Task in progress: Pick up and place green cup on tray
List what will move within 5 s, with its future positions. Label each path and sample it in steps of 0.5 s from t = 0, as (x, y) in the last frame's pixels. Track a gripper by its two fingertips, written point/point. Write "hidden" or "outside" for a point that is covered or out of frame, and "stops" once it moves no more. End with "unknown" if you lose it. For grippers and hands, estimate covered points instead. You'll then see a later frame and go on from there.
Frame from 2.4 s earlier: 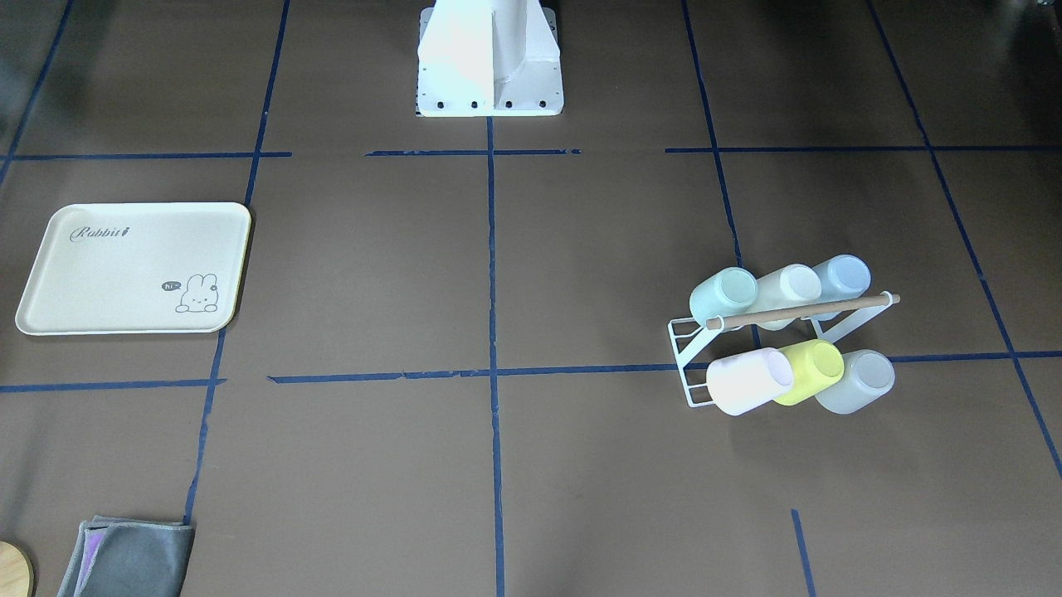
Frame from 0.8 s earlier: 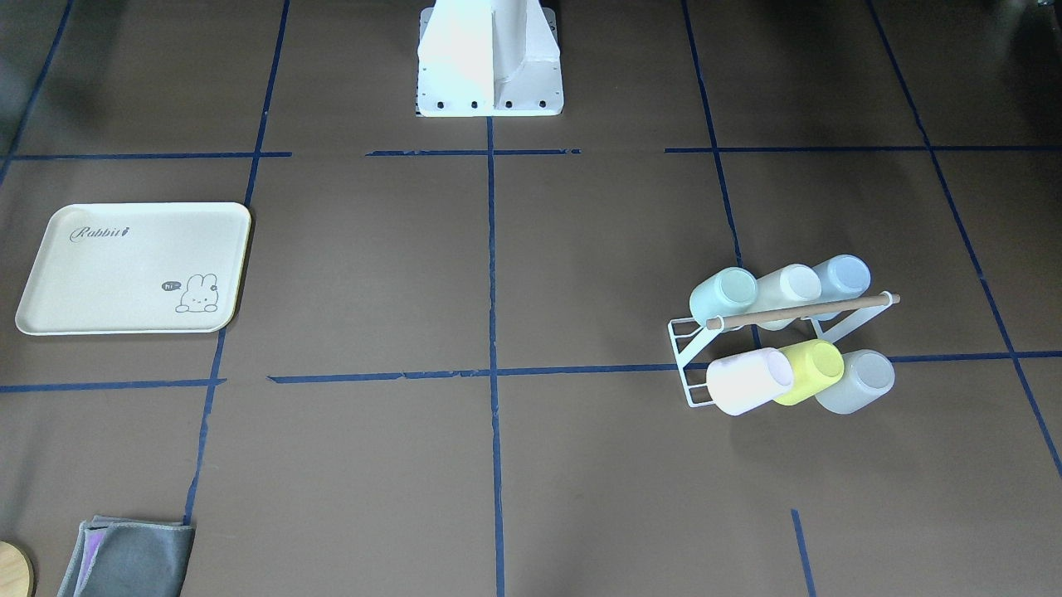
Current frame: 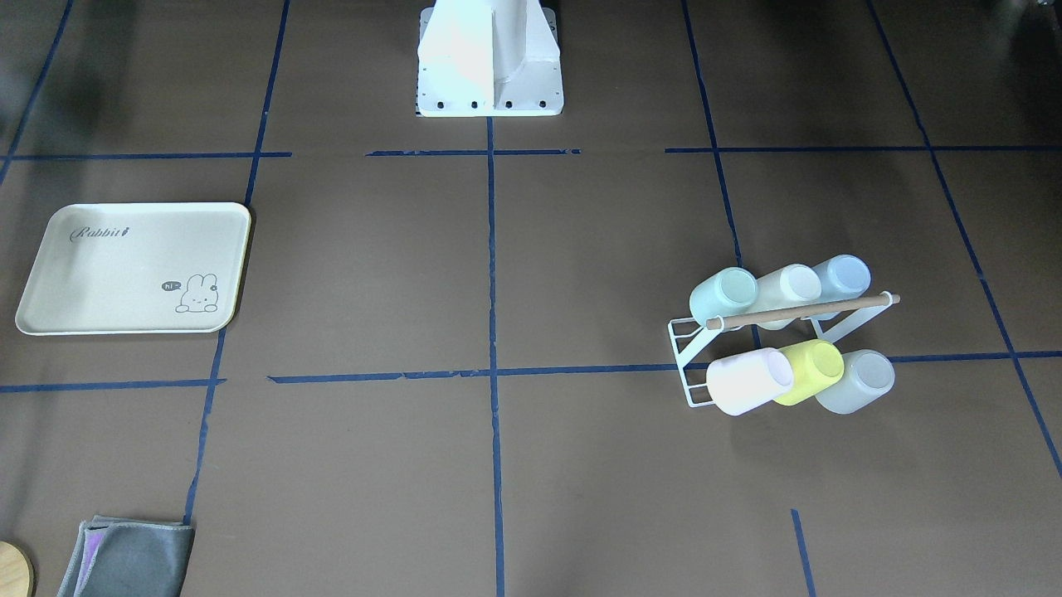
white rabbit tray: (136, 267) (136, 267) (136, 267) (136, 267) (136, 267) (138, 267) (141, 268) (147, 269) (166, 273) (279, 266) (405, 256)
robot's right gripper: outside (27, 274)/outside (51, 267)/outside (61, 263)/(4, 263) (62, 263)/(12, 263) (46, 264)/(36, 264) (44, 262)/(41, 262) (36, 254)/(34, 254) (52, 252)/(49, 253) (145, 260)/(142, 260) (306, 248)/(304, 248)

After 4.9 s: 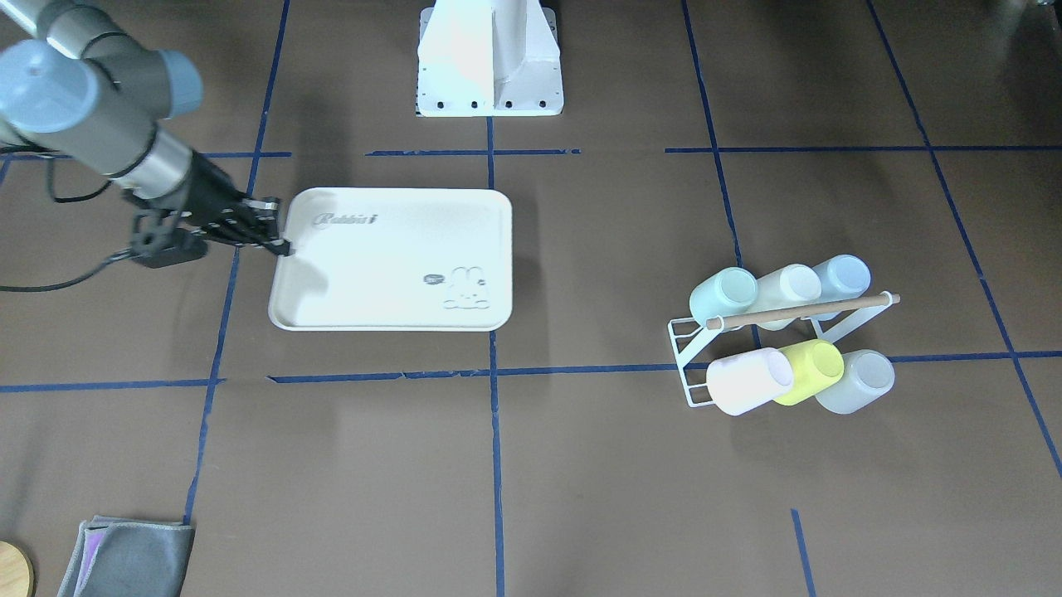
white rabbit tray: (393, 259) (479, 243) (492, 244) (495, 248) stops
robot's left gripper: outside outside outside outside outside outside outside/(986, 147) (1009, 153)/(920, 127) (901, 149)/(841, 127) (837, 161)/(819, 137) (775, 205)/(793, 173)
robot's right gripper: (285, 251)/(282, 252) (385, 233)/(383, 233) (400, 232)/(397, 232) (413, 231)/(386, 236) (398, 228)/(342, 233) (346, 242)/(286, 241) (265, 258)/(202, 258) (184, 270)/(116, 273) (131, 280)/(59, 285) (111, 281)/(38, 287) (110, 282)/(36, 287)

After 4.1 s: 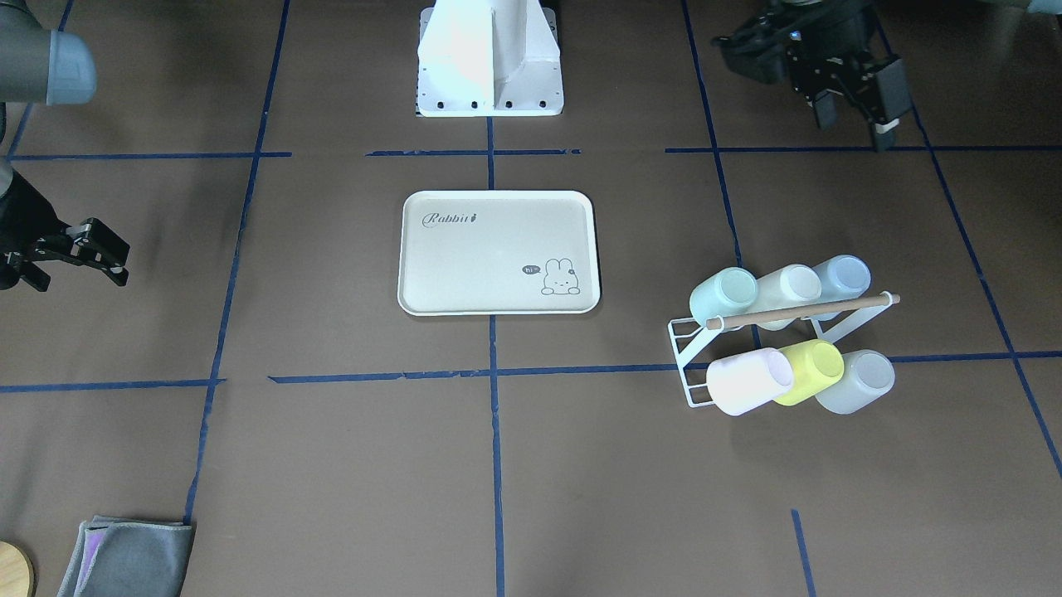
robot's left gripper: (886, 148)/(832, 127) (829, 169)/(819, 143) (765, 210)/(787, 176) (721, 234)/(758, 198) (696, 263)/(738, 226) (688, 286)/(732, 249) (698, 307)/(741, 269) (712, 325)/(754, 286) (717, 328)/(758, 290) (722, 327)/(757, 294) (731, 327)/(760, 299)

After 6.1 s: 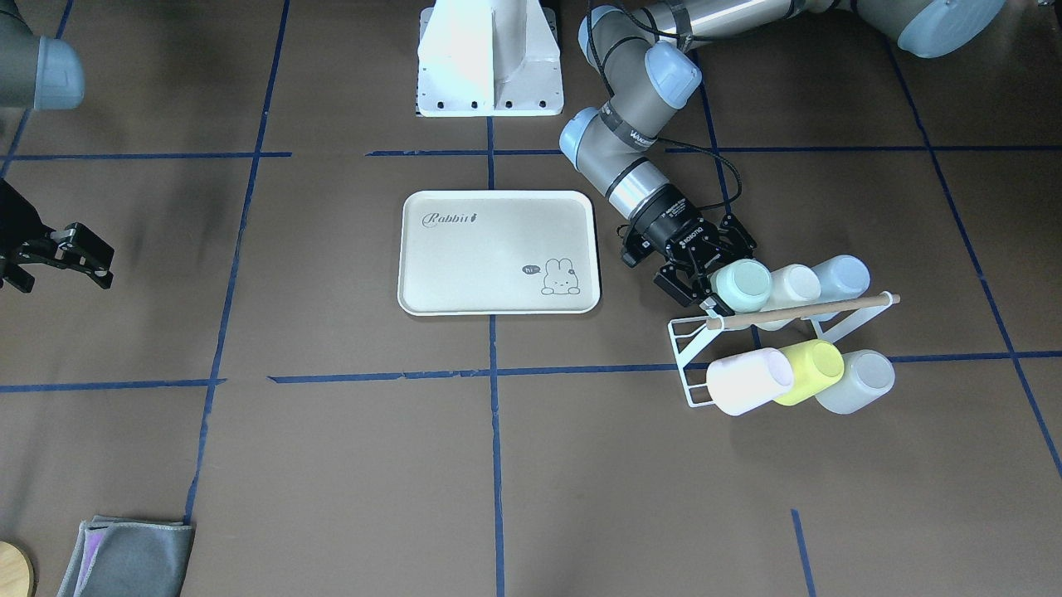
pale green cup: (738, 289) (747, 280) (754, 260) (761, 232) (765, 205) (711, 196) (654, 189) (581, 203) (535, 224) (511, 227) (500, 226)
robot's left gripper: (737, 320)/(767, 292) (748, 307)/(779, 280) (752, 296)/(783, 268) (757, 280)/(788, 252) (770, 231)/(798, 210) (737, 212)/(744, 199) (664, 211)/(643, 199) (594, 232)/(561, 217) (550, 255)/(513, 233) (521, 264)/(486, 236) (507, 255)/(475, 227)

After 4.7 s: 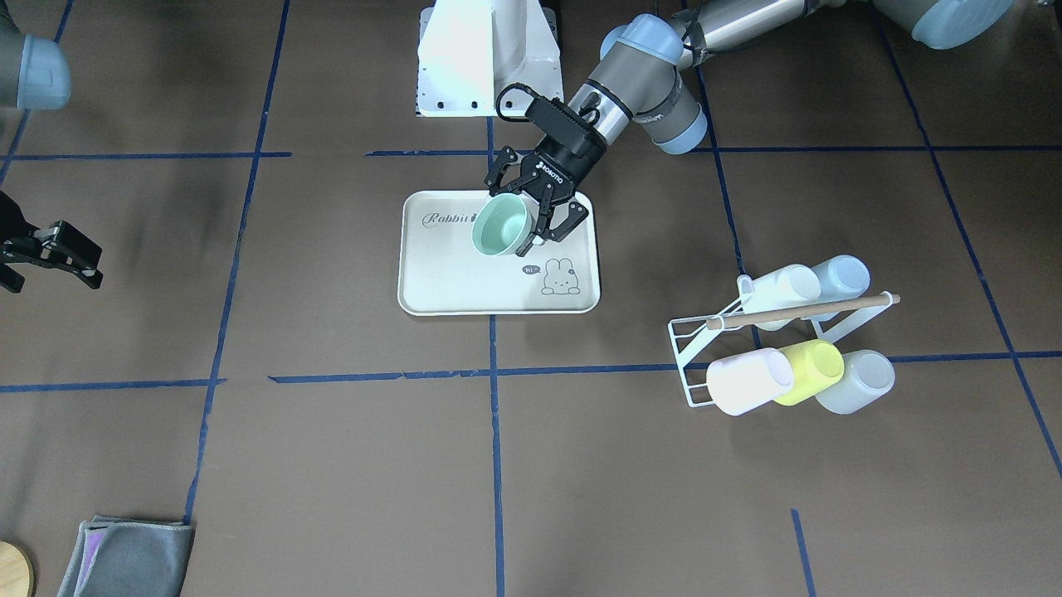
pale green cup: (504, 227) (499, 226) (494, 232) (491, 237) (490, 237) (490, 237) (488, 240) (485, 247) stops
robot's left gripper: (513, 258)/(480, 230) (506, 255)/(474, 227) (500, 261)/(468, 234) (498, 266)/(467, 240) (497, 266)/(466, 241) (497, 266)/(464, 240) (498, 266)/(460, 235) (500, 265)/(455, 228) (494, 267)/(444, 224) (584, 280)/(521, 228) (903, 323)/(817, 269)
robot's right gripper: (97, 283)/(24, 287) (95, 283)/(23, 287) (94, 283)/(22, 287) (94, 284)/(22, 287) (94, 283)/(22, 287) (93, 284)/(21, 287) (94, 284)/(21, 287) (93, 283)/(21, 287) (91, 282)/(20, 286) (66, 276)/outside (51, 277)/outside

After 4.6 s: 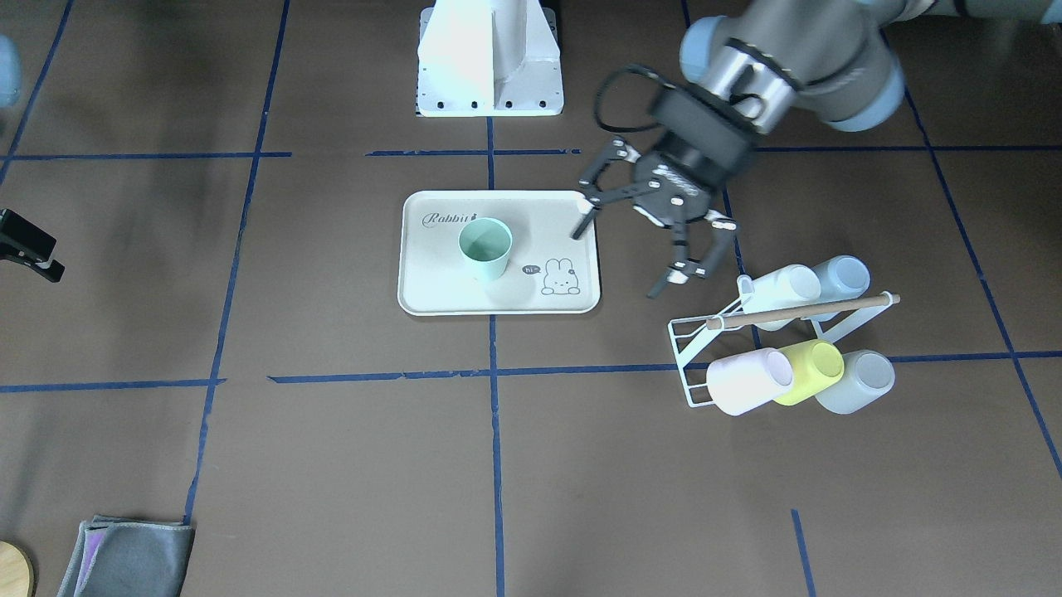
robot's left gripper: (649, 297)/(580, 242) (1030, 325)/(942, 274) outside outside outside outside outside outside outside outside outside
robot's right gripper: (59, 276)/outside (49, 278)/outside (32, 279)/outside outside outside outside outside outside outside outside outside

